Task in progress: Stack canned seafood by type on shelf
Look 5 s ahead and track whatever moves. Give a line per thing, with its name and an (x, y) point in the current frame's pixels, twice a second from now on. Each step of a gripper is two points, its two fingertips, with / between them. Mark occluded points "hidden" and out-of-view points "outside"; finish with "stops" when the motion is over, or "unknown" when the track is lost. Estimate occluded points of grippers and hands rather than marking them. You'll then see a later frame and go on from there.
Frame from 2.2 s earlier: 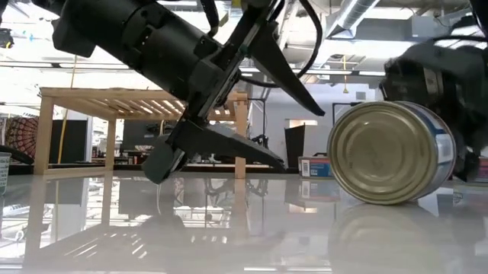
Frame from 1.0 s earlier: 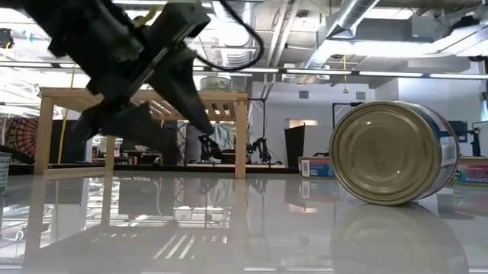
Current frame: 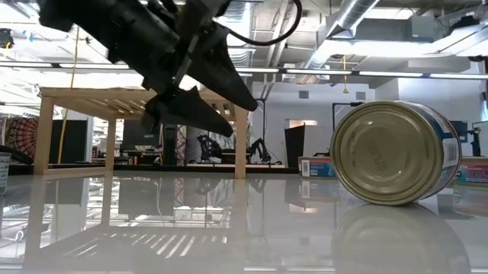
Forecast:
blue and pink labeled can: (396, 153) (396, 153) (396, 153) (396, 153) (396, 153) (396, 153) (396, 153) (356, 125) (290, 78) (223, 32) (148, 32)
robot's left gripper: (235, 131)/(255, 110) (236, 136)/(256, 115) (240, 133)/(259, 110) (240, 131)/(268, 99) (311, 6)/outside (425, 13)/(448, 17) (421, 106)/(412, 140) (400, 130)/(385, 152) (393, 82)/(391, 85) (221, 9)/(219, 16) (135, 35)/(143, 41)
robot's right gripper: outside outside (476, 157)/(475, 159) (473, 159)/(472, 161) stops

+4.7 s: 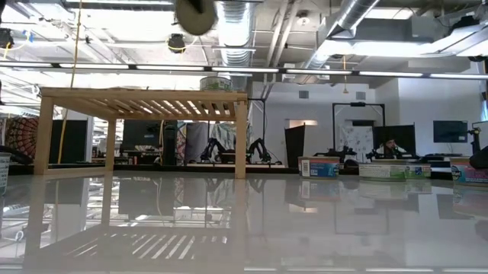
blue and pink labeled can: (196, 13) (116, 45) (130, 65) (125, 73) (125, 78) (126, 78) (128, 78) (124, 79) (121, 80) (124, 81) (125, 81)
robot's left gripper: (193, 8)/(195, 15) (118, 39)/(125, 47) (134, 59)/(137, 69) (130, 71)/(132, 83) (130, 73)/(132, 84) (130, 72)/(134, 85) (126, 72)/(128, 87) (114, 68)/(116, 83) (103, 69)/(107, 82) (112, 65)/(119, 77) (115, 66)/(126, 75)
robot's right gripper: (474, 161)/(472, 162) (471, 161)/(470, 163) (451, 160)/(451, 162) (449, 159)/(449, 161) (449, 161)/(449, 163) (449, 163)/(449, 165) (449, 163)/(449, 165) (449, 163)/(449, 165) (450, 162)/(449, 164) stops

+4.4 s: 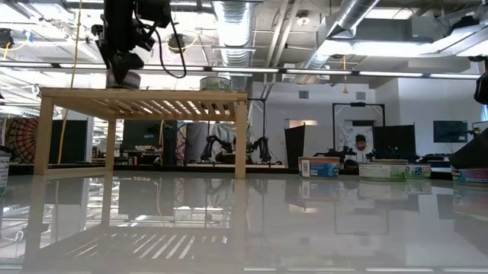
green and white labeled can: (383, 170) (383, 170) (383, 170) (383, 170) (383, 170) (383, 170) (373, 171) (371, 174) (367, 179) (325, 180) (325, 180)
robot's left gripper: (112, 70)/(119, 81) (114, 62)/(123, 74) (147, 56)/(159, 54) (174, 50)/(176, 37) (201, 131)/(201, 132) (231, 162)/(236, 171) (229, 164)/(232, 176) (229, 163)/(233, 175) (242, 149)/(250, 155) stops
robot's right gripper: (451, 160)/(451, 162) (451, 160)/(451, 162) (450, 158)/(450, 161) (445, 153)/(445, 155) (429, 146)/(429, 149) (346, 116)/(346, 116) (377, 159)/(377, 159) (362, 173)/(362, 174) (360, 165)/(361, 165) (306, 139)/(306, 139) (404, 97)/(404, 98)

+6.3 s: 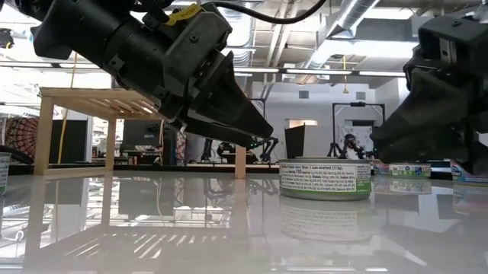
green and white labeled can: (325, 180) (325, 180) (312, 180) (311, 180) (310, 180) (312, 180) (313, 180) (321, 179) (327, 176) (328, 172) (341, 167)
robot's left gripper: (252, 141)/(269, 134) (251, 143)/(269, 133) (248, 151)/(273, 127) (244, 171)/(275, 136) (234, 180)/(266, 147) (244, 172)/(276, 136) (242, 174)/(274, 139) (241, 179)/(276, 139) (252, 167)/(287, 122) (256, 183)/(295, 139) (300, 194)/(340, 148)
robot's right gripper: (372, 140)/(380, 159) (344, 144)/(357, 168) (331, 165)/(343, 182) (333, 170)/(341, 181) (334, 171)/(342, 182) (335, 173)/(341, 181) (335, 174)/(340, 180) (336, 175)/(339, 178) (338, 177)/(340, 179) (342, 181)/(343, 182) (356, 182)/(357, 183)

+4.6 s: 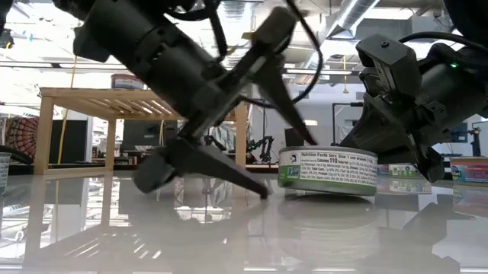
green and white labeled can: (328, 171) (341, 166) (342, 157) (342, 158) (346, 142) (305, 42) (240, 74) (231, 79) (224, 80) (217, 80) (217, 80)
robot's left gripper: (274, 196)/(315, 149) (300, 192)/(339, 146) (311, 185)/(347, 139) (321, 174)/(341, 150) (327, 158)/(345, 136) (295, 45)/(304, 27) (234, 76)/(242, 67) (224, 84)/(234, 76) (212, 82)/(222, 74) (211, 83)/(222, 75) (208, 83)/(220, 75)
robot's right gripper: (344, 182)/(345, 183) (356, 182)/(357, 183) (349, 173)/(350, 175) (350, 170)/(352, 173) (397, 136)/(399, 144) (417, 144)/(419, 150) (411, 158)/(413, 162) stops

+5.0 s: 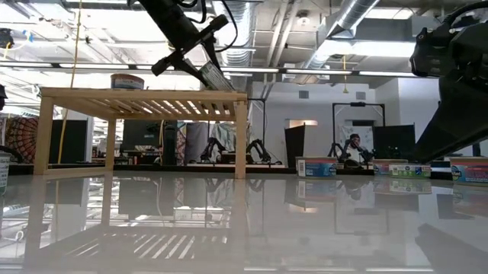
green and white labeled can: (217, 80) (214, 81) (212, 80) (210, 81) (208, 83) (212, 83) stops
robot's left gripper: (208, 83)/(220, 75) (202, 88)/(220, 75) (199, 91)/(219, 78) (186, 84)/(207, 73) (185, 84)/(207, 74) (195, 80)/(215, 68) (192, 57)/(210, 42) (170, 39)/(185, 17) (143, 63)/(148, 34) (180, 98)/(168, 74) (215, 118)/(203, 96)
robot's right gripper: (414, 155)/(416, 160) (414, 155)/(416, 160) (414, 155)/(416, 160) (414, 155)/(416, 160) (414, 155)/(416, 160) (416, 156)/(418, 161) (418, 158)/(420, 163) (418, 158)/(419, 163) (412, 158)/(415, 163) (384, 139)/(384, 140) (405, 129)/(405, 129)

